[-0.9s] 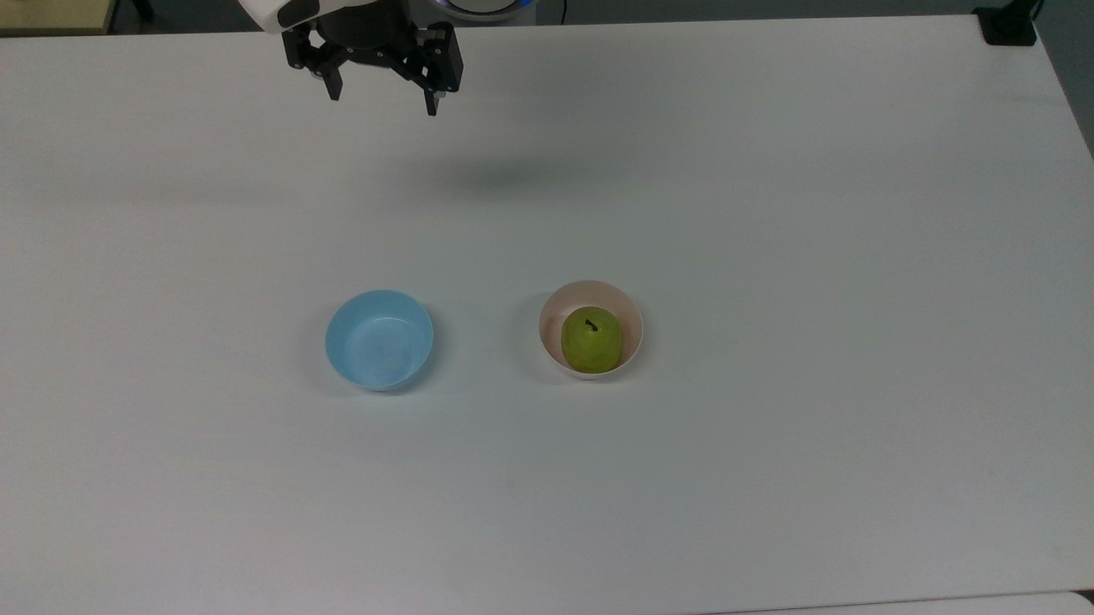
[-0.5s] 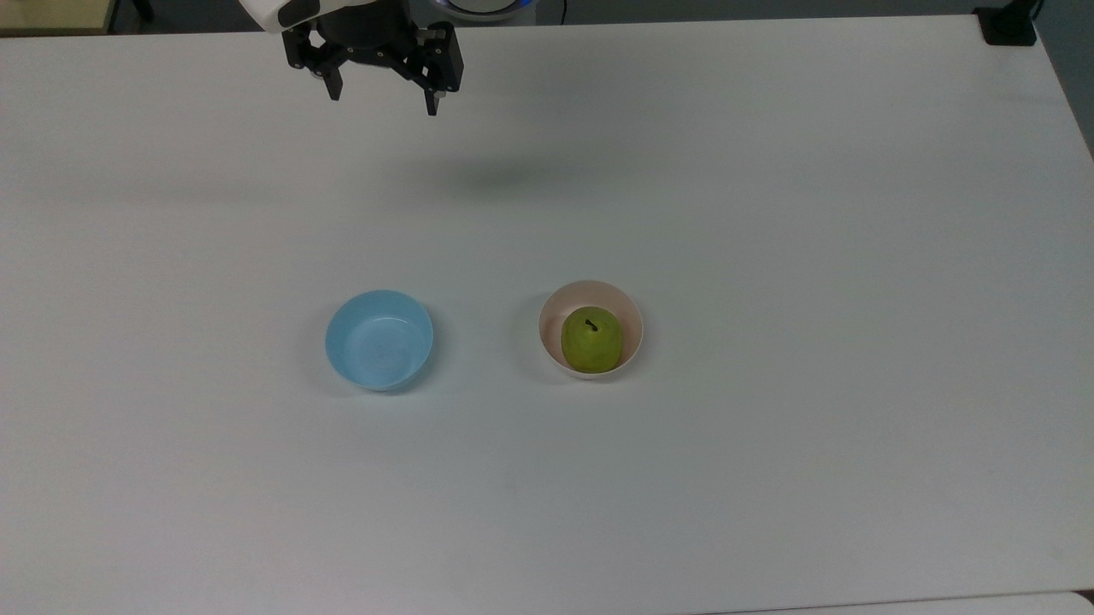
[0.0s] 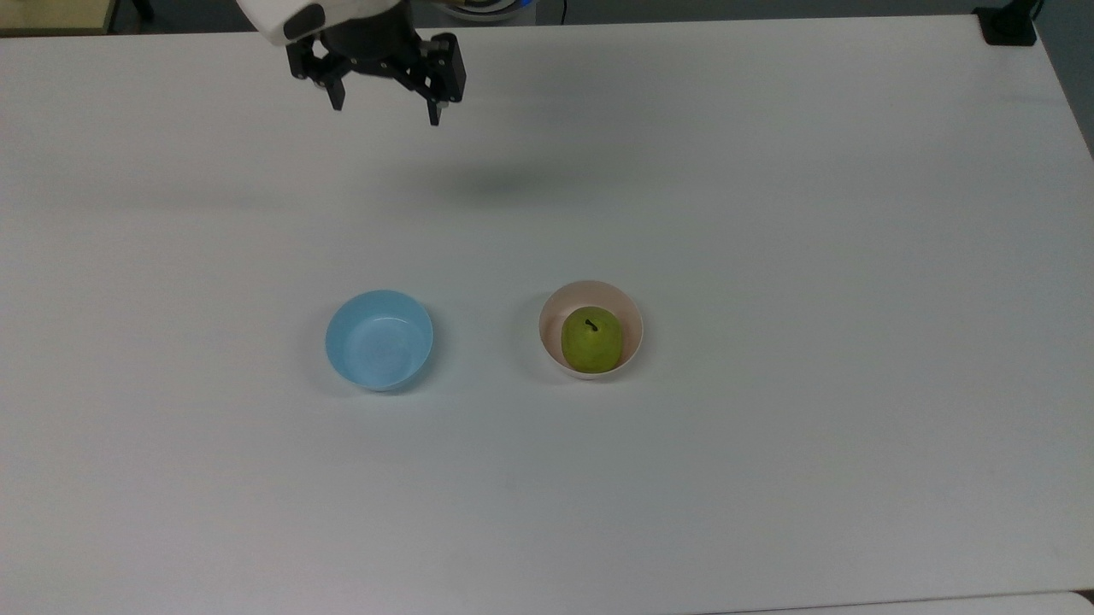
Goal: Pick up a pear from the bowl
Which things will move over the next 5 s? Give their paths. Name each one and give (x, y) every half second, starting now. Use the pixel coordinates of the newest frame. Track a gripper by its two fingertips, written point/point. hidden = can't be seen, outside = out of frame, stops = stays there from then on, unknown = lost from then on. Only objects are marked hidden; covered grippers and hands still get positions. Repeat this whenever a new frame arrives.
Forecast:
green pear: (591, 340) (591, 340) (592, 340) (595, 342) (593, 342) (598, 333) (496, 224) (442, 183) (438, 203) stops
gripper: (345, 103)/(432, 117) (453, 218)/(539, 221) (555, 301)/(636, 297) (563, 344)/(639, 340) (569, 350)/(625, 348) (571, 340)/(631, 337) (462, 224)/(523, 216) (411, 185)/(466, 175) (415, 218)/(466, 207) (387, 219)/(461, 211) (377, 137)/(463, 144)

